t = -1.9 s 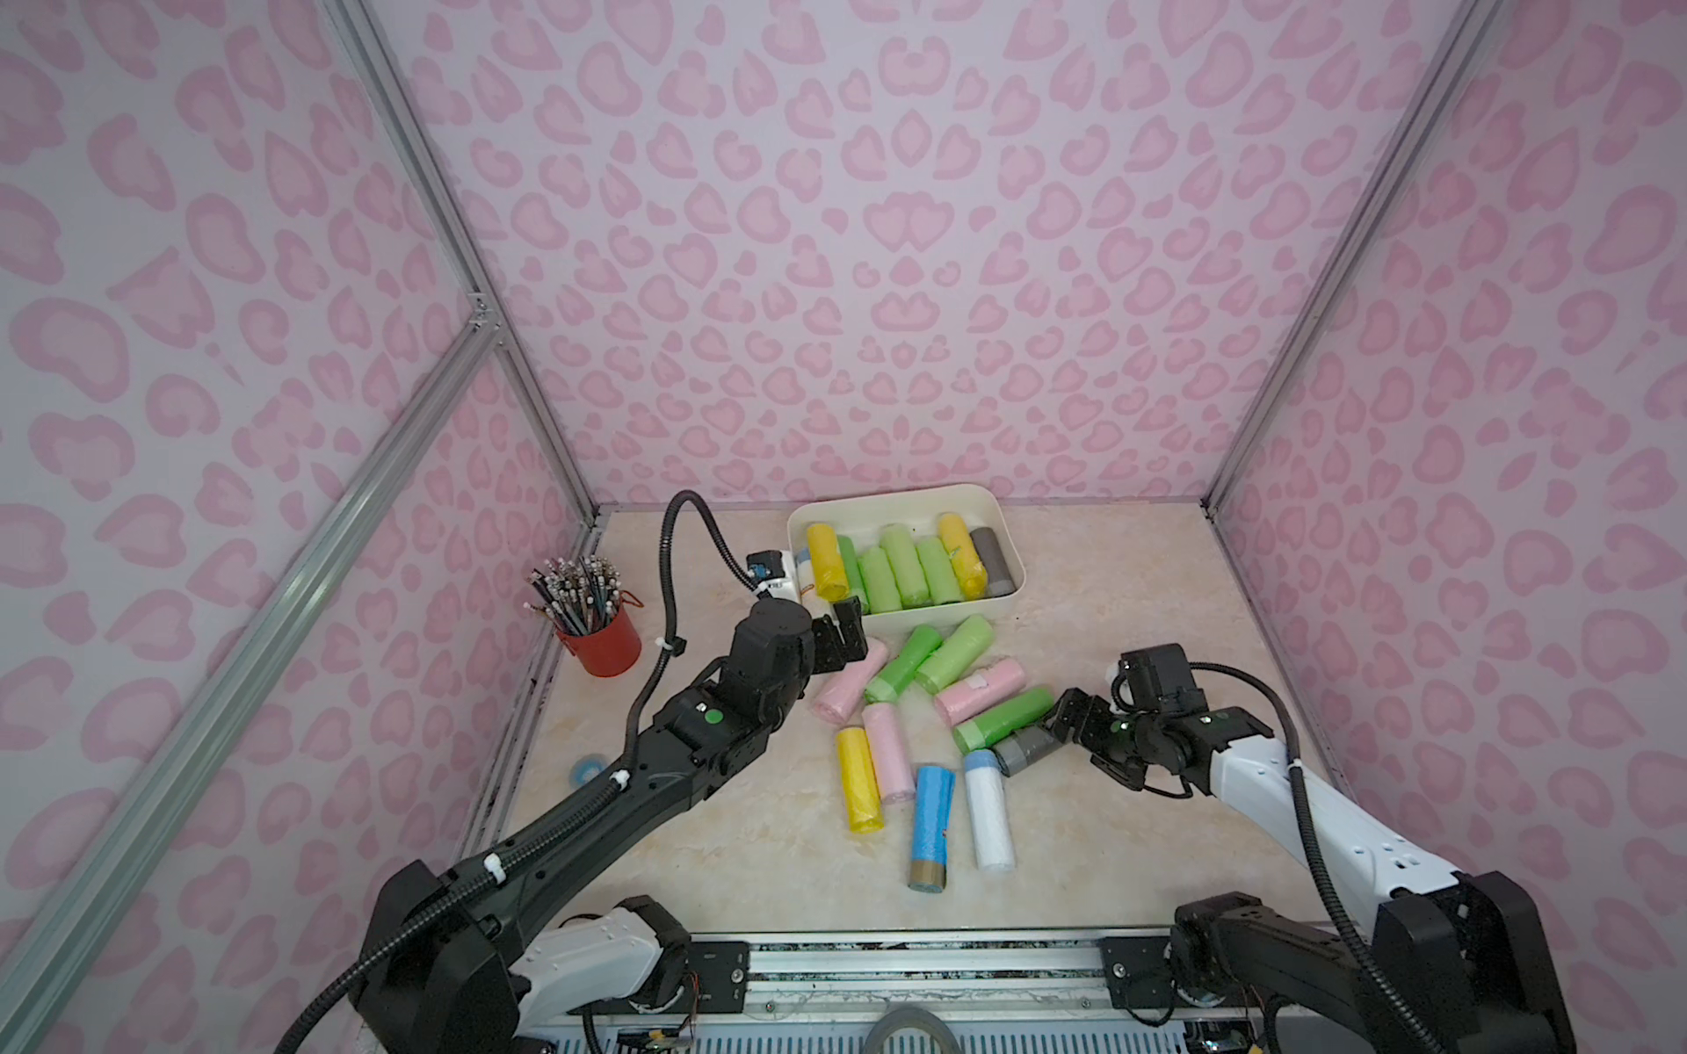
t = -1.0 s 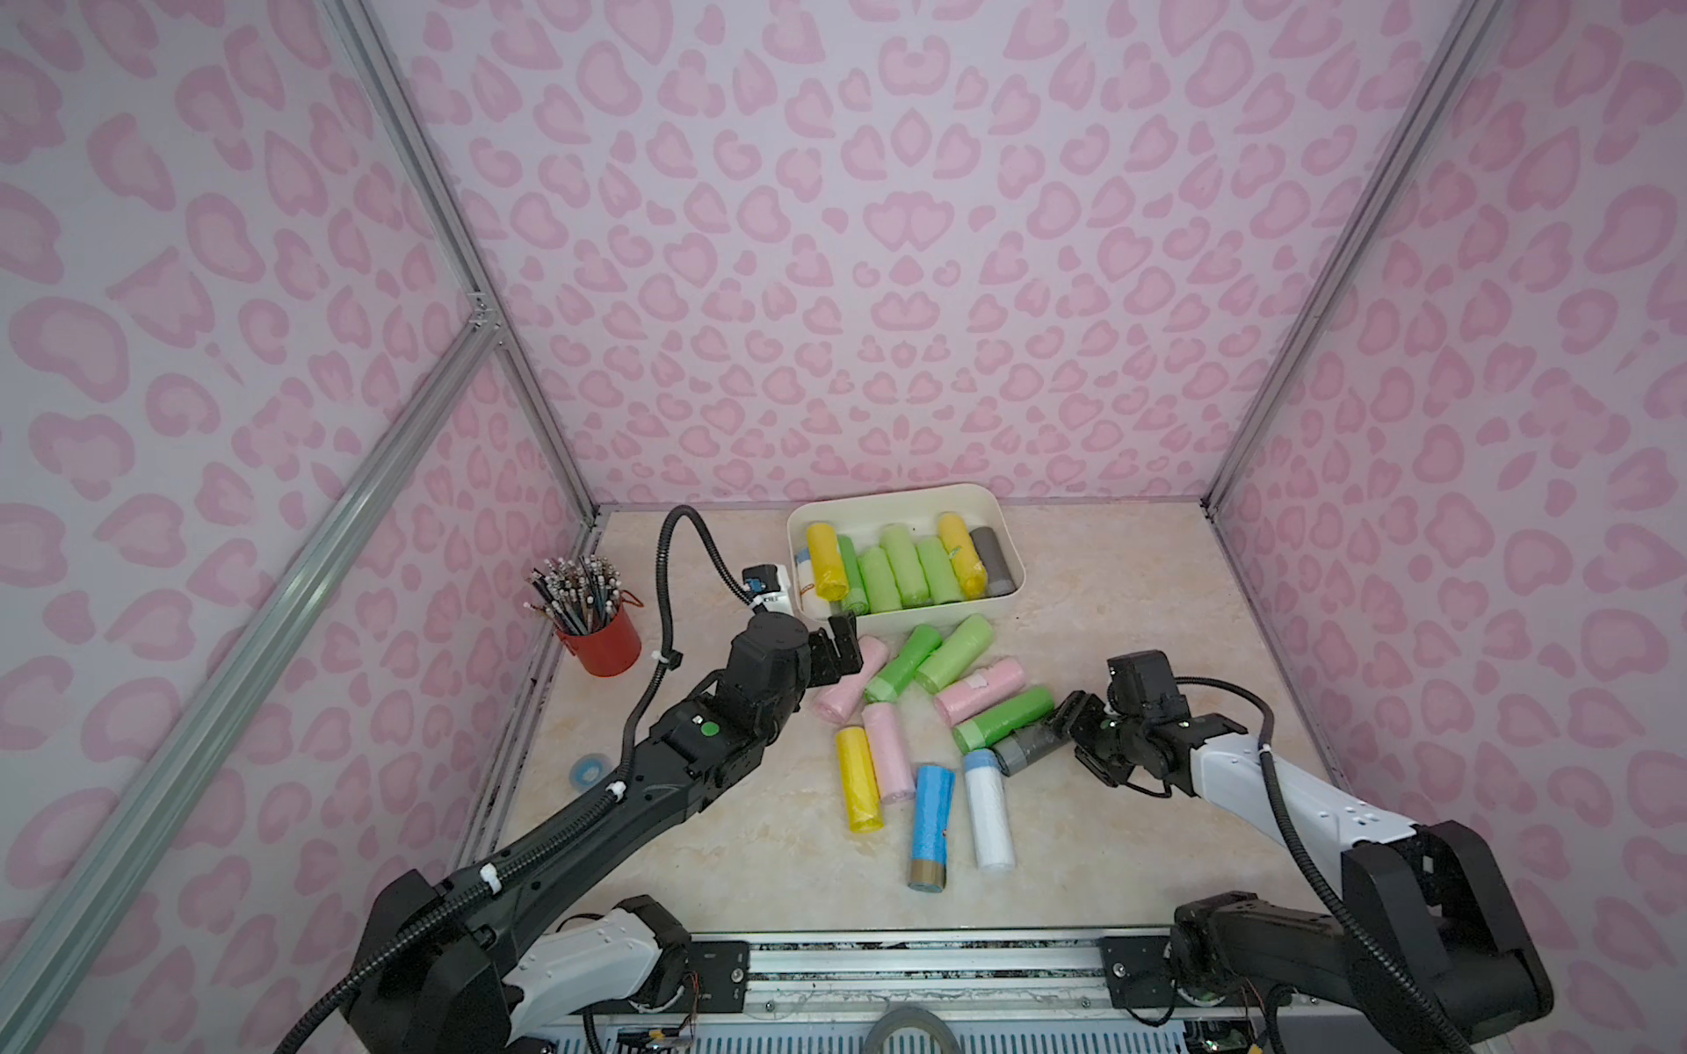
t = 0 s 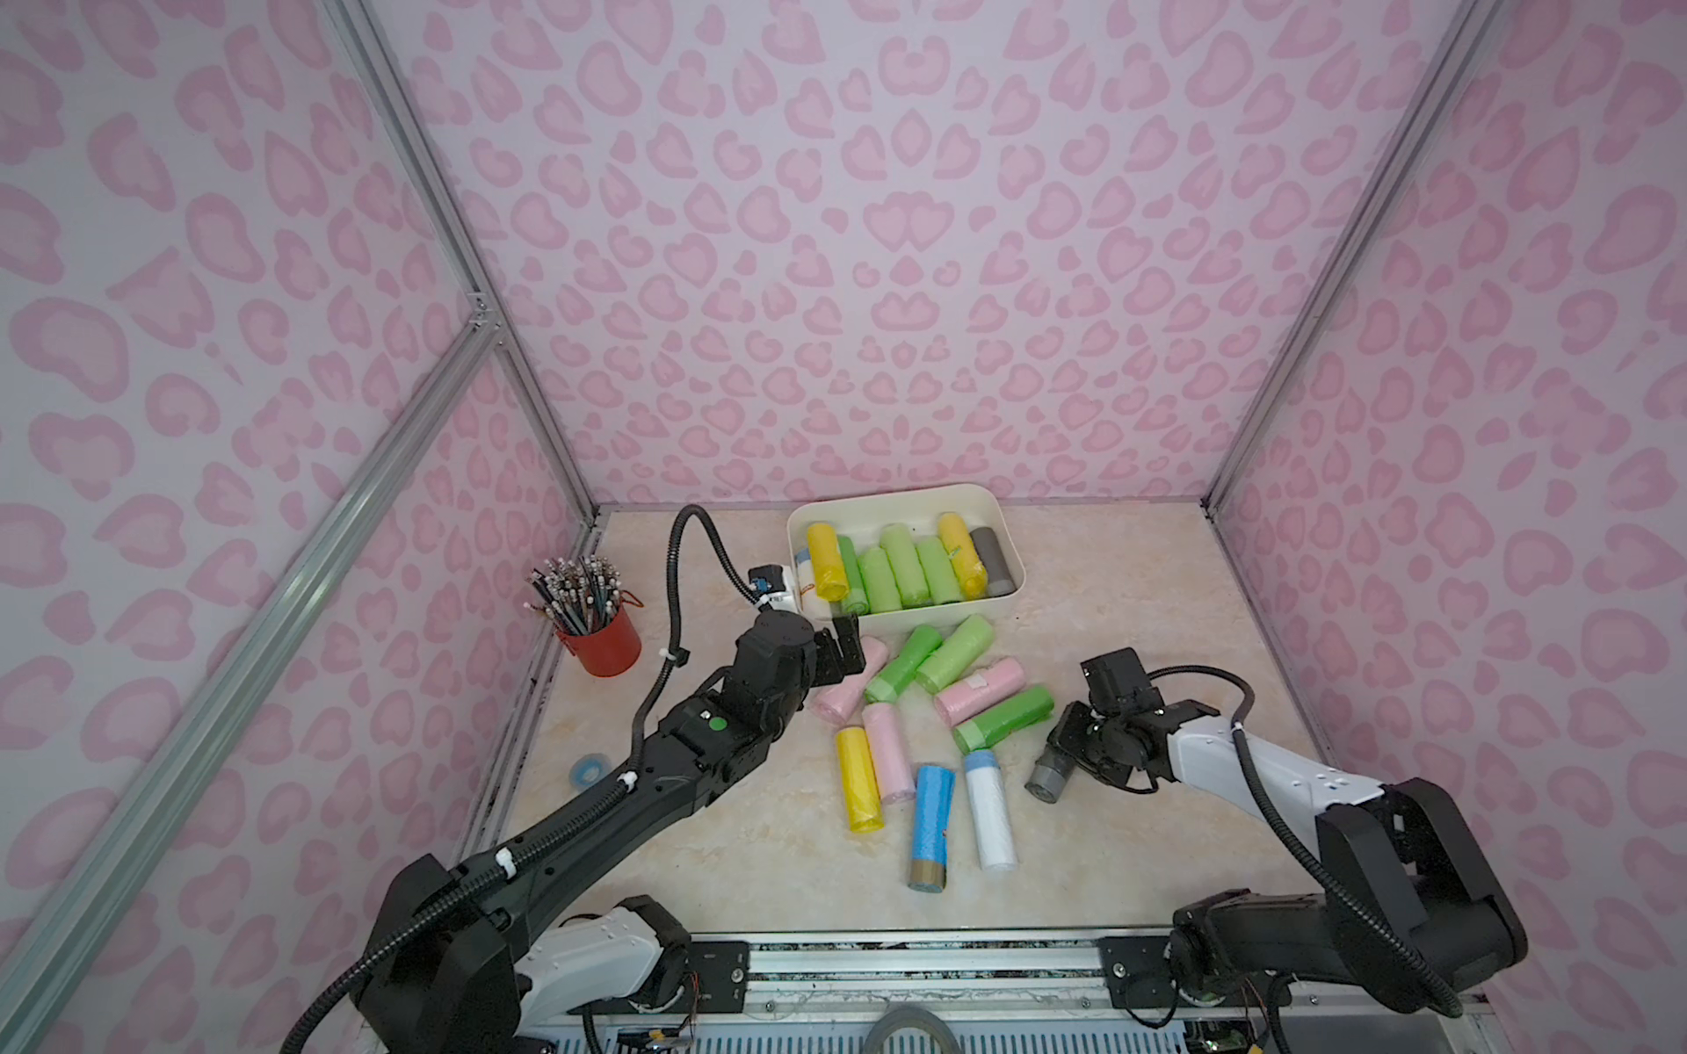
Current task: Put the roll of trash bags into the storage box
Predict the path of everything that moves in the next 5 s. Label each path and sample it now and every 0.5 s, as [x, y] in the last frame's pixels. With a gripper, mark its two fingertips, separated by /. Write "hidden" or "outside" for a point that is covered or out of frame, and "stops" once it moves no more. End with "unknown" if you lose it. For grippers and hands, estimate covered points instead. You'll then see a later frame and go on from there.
gray trash bag roll: [1060, 756] [1062, 758] [1066, 765] [1061, 752] [1047, 696] [1029, 627] [1006, 578] [992, 554] stops
left gripper: [851, 617]/[822, 630] [851, 617]/[822, 630] [853, 619]/[825, 632] [867, 619]/[838, 630] [875, 624]/[844, 633] [868, 626]/[837, 637] [859, 624]/[829, 638] [855, 626]/[826, 640] [853, 627]/[824, 640] [848, 630]/[819, 645] [840, 649]/[812, 664]
right gripper: [1052, 738]/[1081, 756] [1052, 736]/[1083, 752] [1056, 739]/[1086, 753] [1051, 726]/[1080, 739] [1033, 675]/[1066, 686] [1013, 608]/[1047, 617] [987, 564]/[1023, 570] [969, 541]/[1006, 545] [966, 530]/[1003, 534] [977, 539]/[1002, 555] [1002, 596]/[1012, 626]

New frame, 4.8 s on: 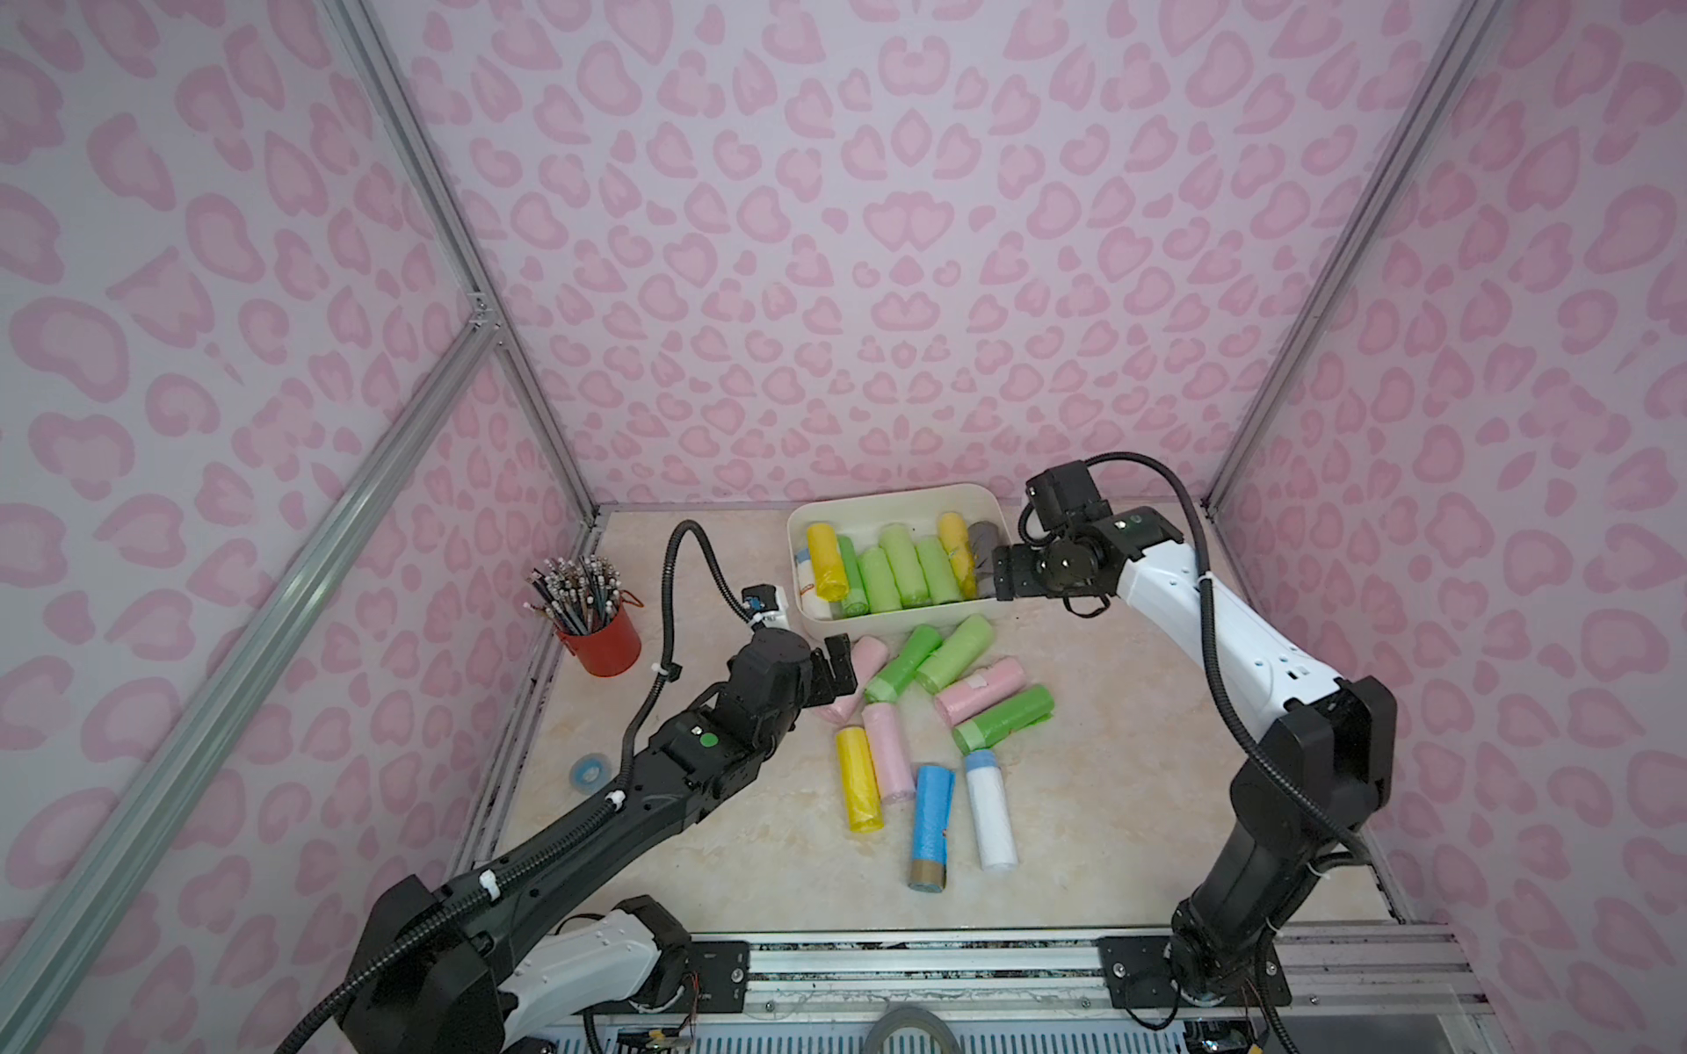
yellow trash bag roll: [859, 780] [859, 780] [859, 780] [859, 780] [859, 780] [859, 780] [846, 777] [845, 756] [851, 717] [860, 682] [870, 651]
left gripper: [843, 635]/[814, 651] [835, 670]/[808, 684] [839, 697]/[811, 708] [856, 716]/[828, 721] [867, 740]/[841, 738] [873, 762]/[841, 754] [866, 754]/[833, 746] [863, 735]/[831, 727] [869, 696]/[835, 690] [876, 669]/[844, 662] [884, 639]/[852, 633]
right gripper: [996, 561]/[1002, 593] [1011, 647]/[1026, 675] [1022, 708]/[1043, 733] [1025, 723]/[1046, 747] [1023, 727]/[1046, 751] [1028, 722]/[1049, 748] [1026, 724]/[1048, 750] [1017, 720]/[1041, 745] [1015, 714]/[1039, 740] [1015, 712]/[1039, 736] [1013, 692]/[1036, 716]

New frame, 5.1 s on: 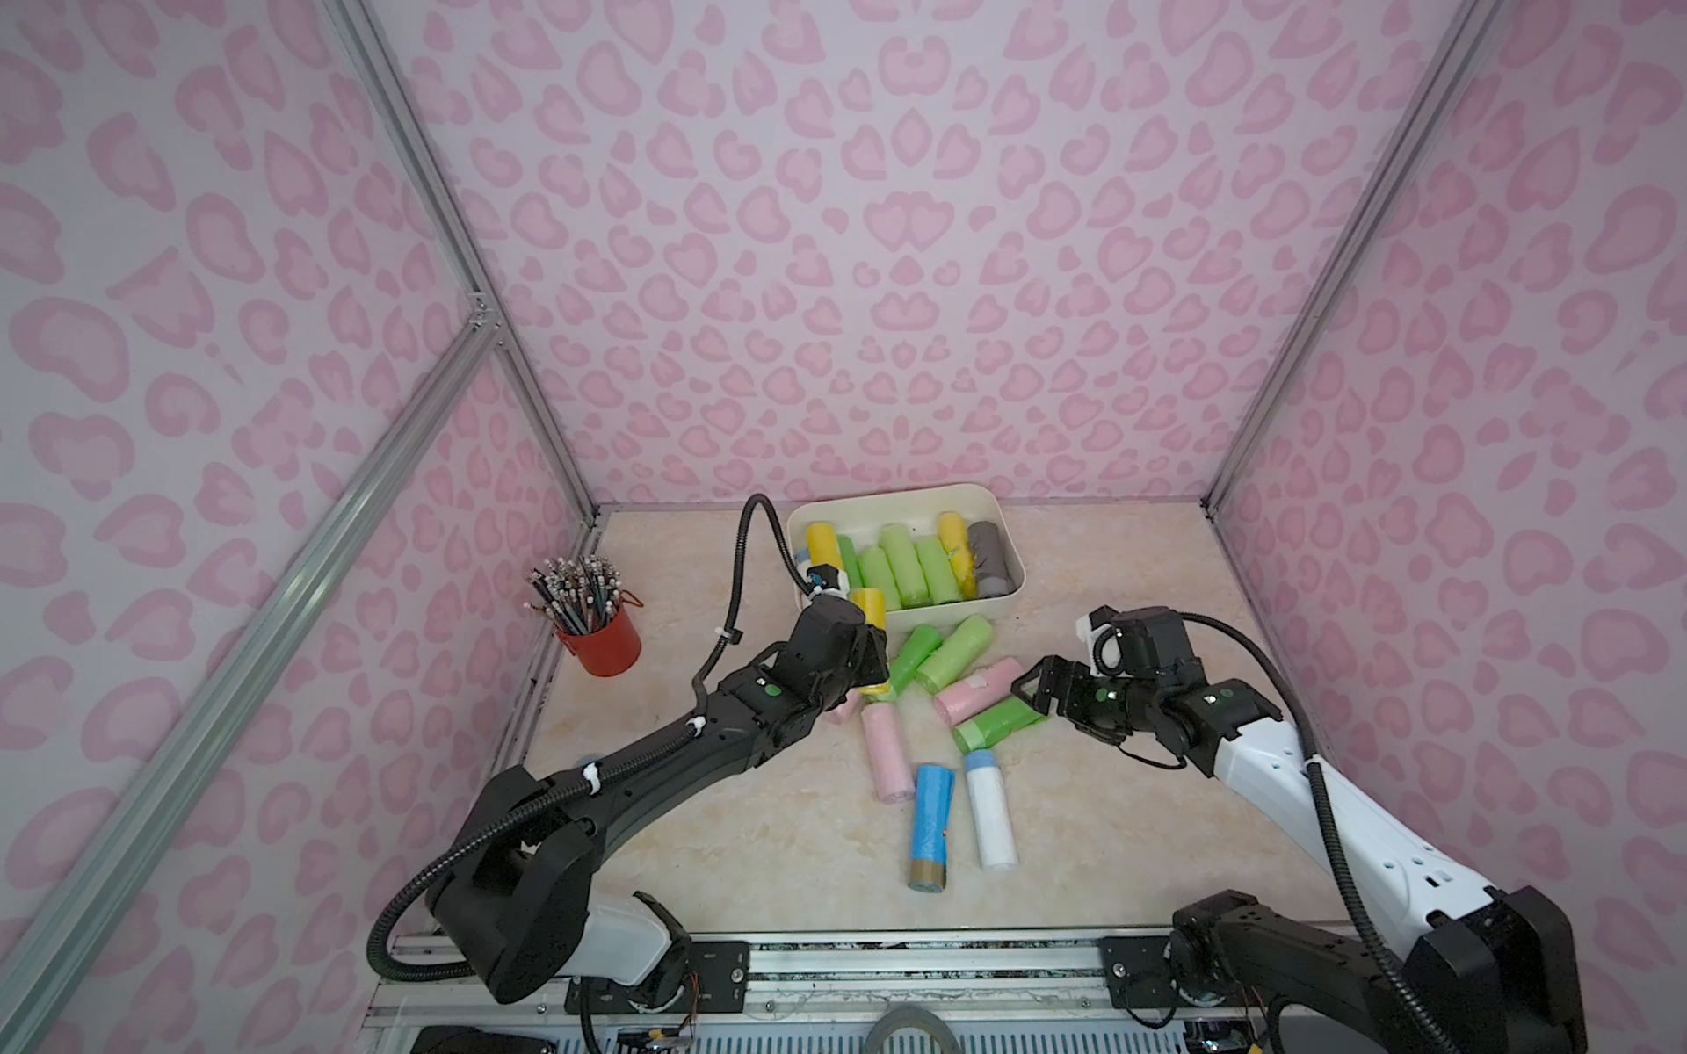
yellow trash bag roll: [873, 646] [880, 606] [876, 574] [870, 550] stops
left gripper: [886, 632]/[854, 627] [896, 596]/[865, 588] [889, 563]/[860, 558] [883, 539]/[854, 536] [881, 543]/[852, 539] [879, 545]/[847, 540] [884, 534]/[850, 532] [885, 527]/[852, 532] [861, 568]/[831, 582] [834, 613]/[805, 631] [827, 627]/[798, 644]
right gripper: [1012, 688]/[1036, 711] [1017, 688]/[1041, 714] [1022, 690]/[1046, 717] [1028, 690]/[1051, 717] [1028, 690]/[1052, 715] [1030, 690]/[1053, 714] [1035, 690]/[1059, 714] [1042, 698]/[1061, 724] [1019, 737]/[1034, 763] [983, 779]/[1010, 795] [974, 794]/[1009, 802]

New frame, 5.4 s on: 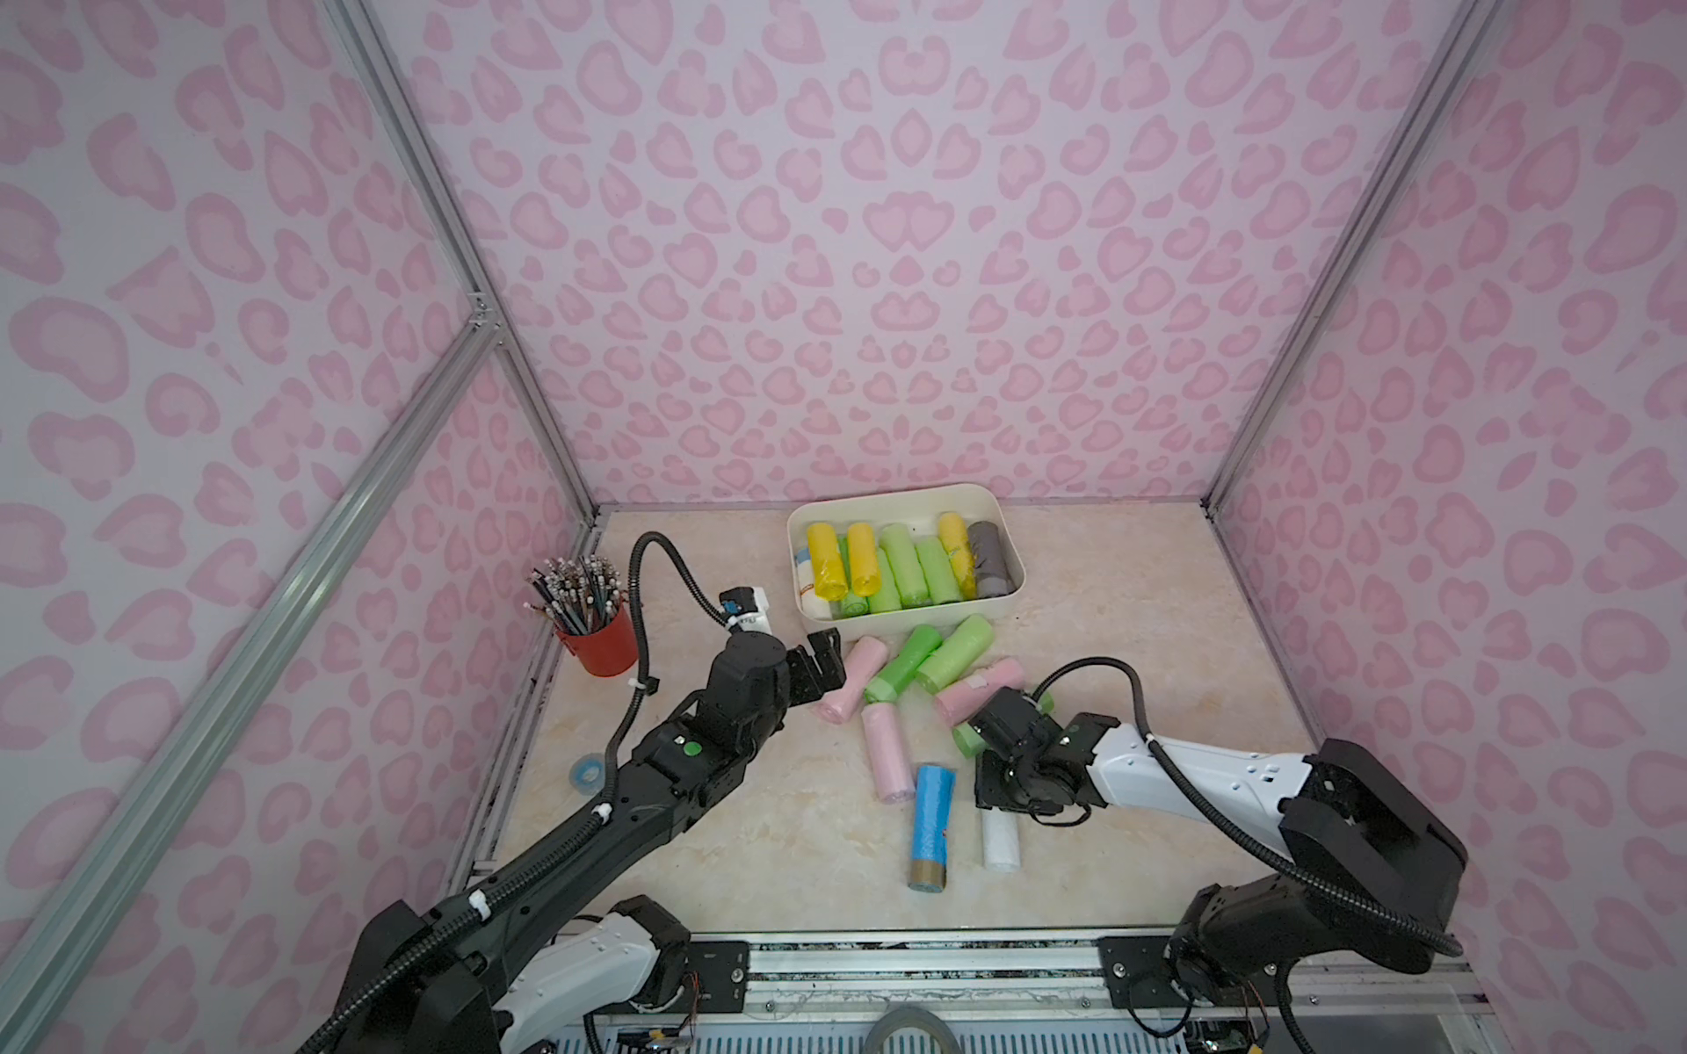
white trash bag roll with blue end: [996, 812] [995, 798] [994, 784] [988, 737] [986, 627] [969, 571] [963, 550] [952, 553] stops
left gripper: [830, 630]/[801, 646] [830, 633]/[801, 649] [830, 637]/[801, 653] [828, 629]/[799, 645] [833, 598]/[804, 616] [837, 599]/[808, 615] [846, 596]/[817, 612] [851, 596]/[822, 611] [866, 610]/[840, 624] [897, 660]/[870, 666] [926, 711]/[896, 715]
right gripper: [978, 796]/[1015, 804] [977, 780]/[1014, 789] [976, 763]/[1013, 774] [972, 718]/[1009, 729] [970, 608]/[1005, 619] [956, 556]/[990, 566] [949, 536]/[984, 544] [942, 515]/[973, 528] [983, 558]/[997, 581] [1028, 647]/[1043, 671] [1036, 685]/[1056, 712]

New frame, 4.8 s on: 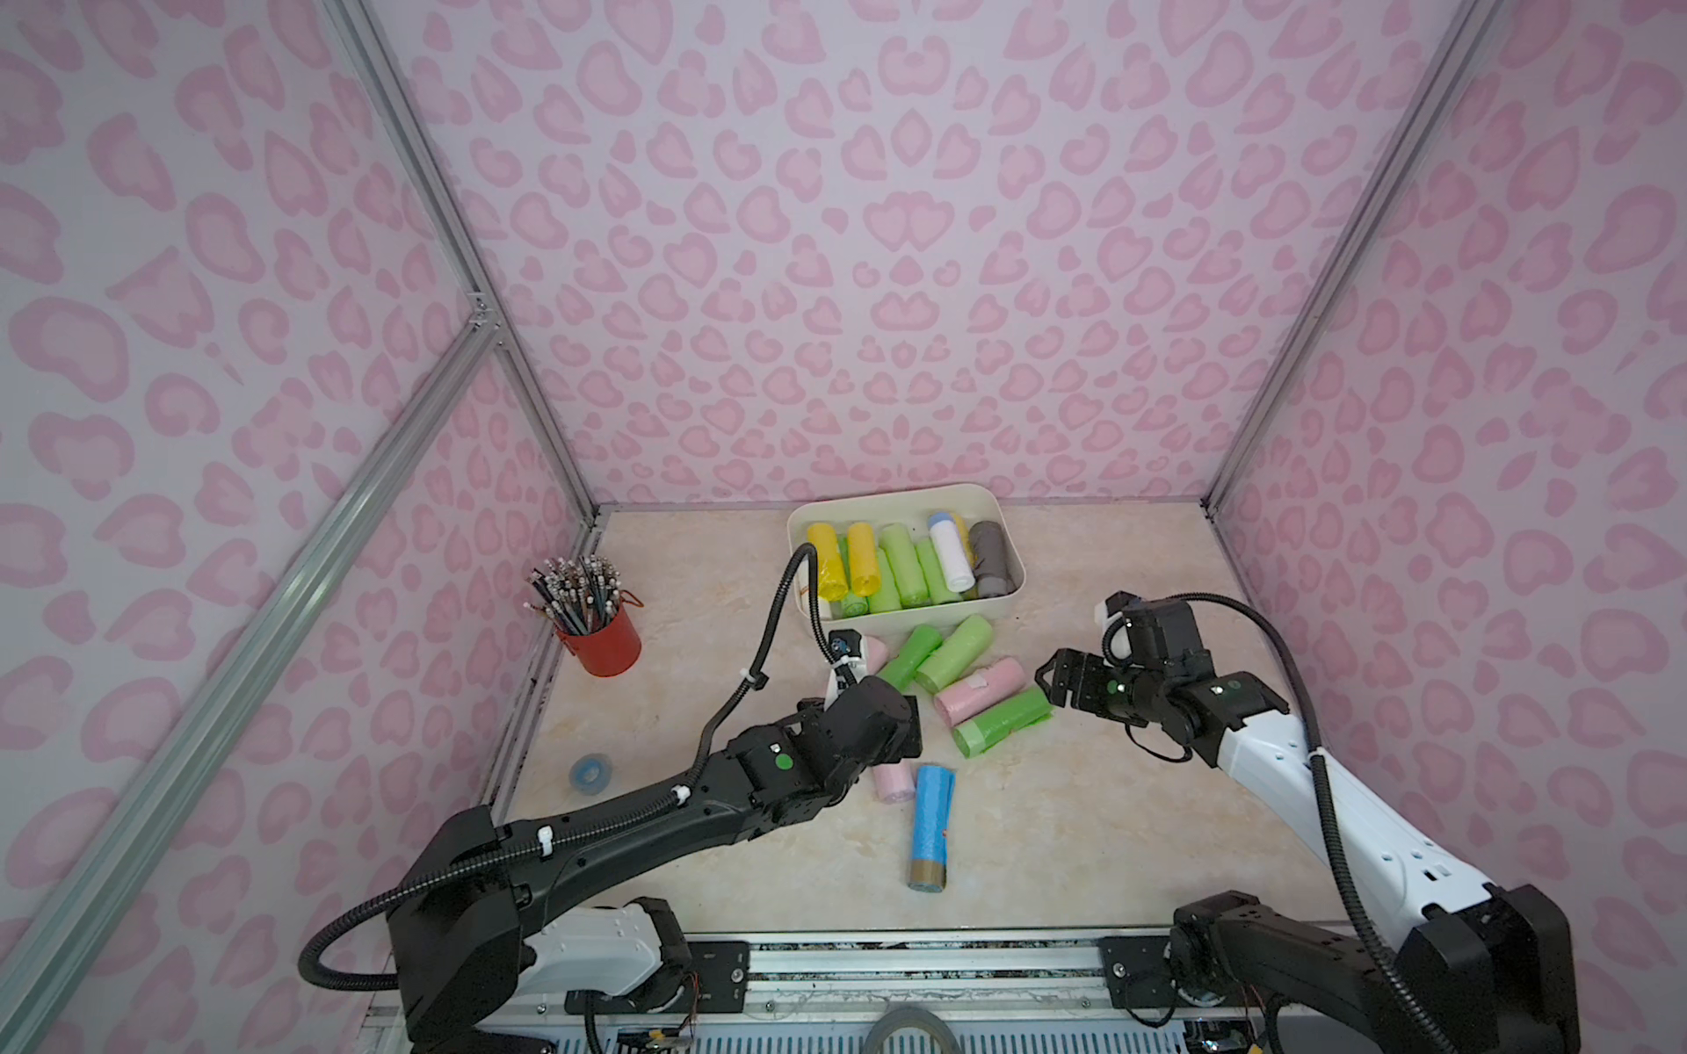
blue trash bag roll: [931, 827] [931, 827] [931, 827] [930, 827] [926, 823] [929, 801] [936, 762] [917, 691] [898, 621] [894, 574] [897, 545]
left gripper: [917, 698]/[888, 704] [944, 738]/[912, 738] [952, 775]/[917, 772] [955, 796]/[918, 790] [958, 798]/[919, 788] [961, 781]/[922, 769] [965, 743]/[928, 730] [942, 677]/[907, 666] [919, 611]/[886, 603] [912, 564]/[880, 557] [914, 532]/[882, 527]
right gripper: [1036, 677]/[1054, 704] [1036, 701]/[1060, 730] [1041, 711]/[1065, 740] [1045, 715]/[1069, 744] [1050, 720]/[1074, 749] [1052, 723]/[1075, 752] [1052, 725]/[1075, 754] [1043, 710]/[1067, 738] [1034, 696]/[1058, 723] stops

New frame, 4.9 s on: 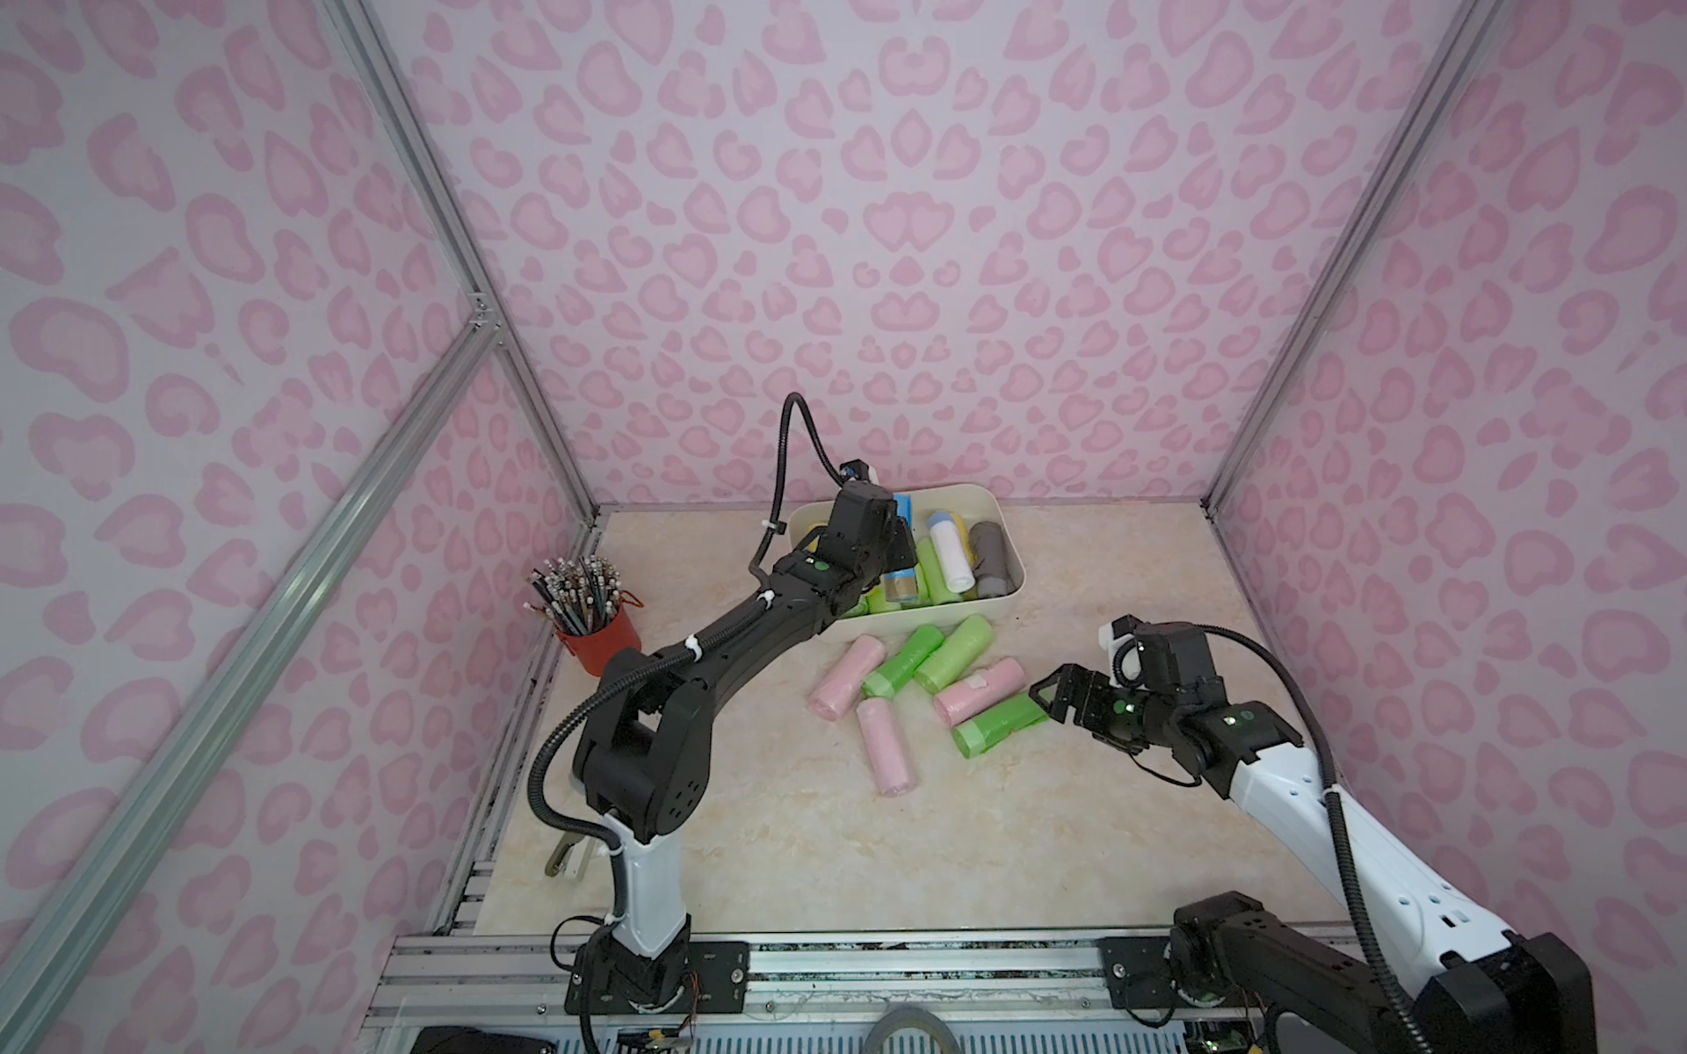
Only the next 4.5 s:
left gripper: [915, 535]/[883, 530] [909, 522]/[877, 518] [904, 513]/[873, 510] [905, 518]/[872, 513] [911, 505]/[873, 507] [921, 473]/[888, 484] [885, 528]/[853, 545] [835, 602]/[803, 624] [825, 623]/[793, 645] [831, 627]/[800, 646]
right gripper: [1028, 690]/[1054, 719] [1031, 693]/[1056, 722] [1033, 696]/[1058, 725] [1034, 698]/[1060, 727] [1036, 701]/[1062, 729] [1038, 712]/[1060, 739] [1007, 718]/[1030, 740] [993, 715]/[1018, 740] [987, 710]/[1015, 738] [1001, 715]/[1032, 740]

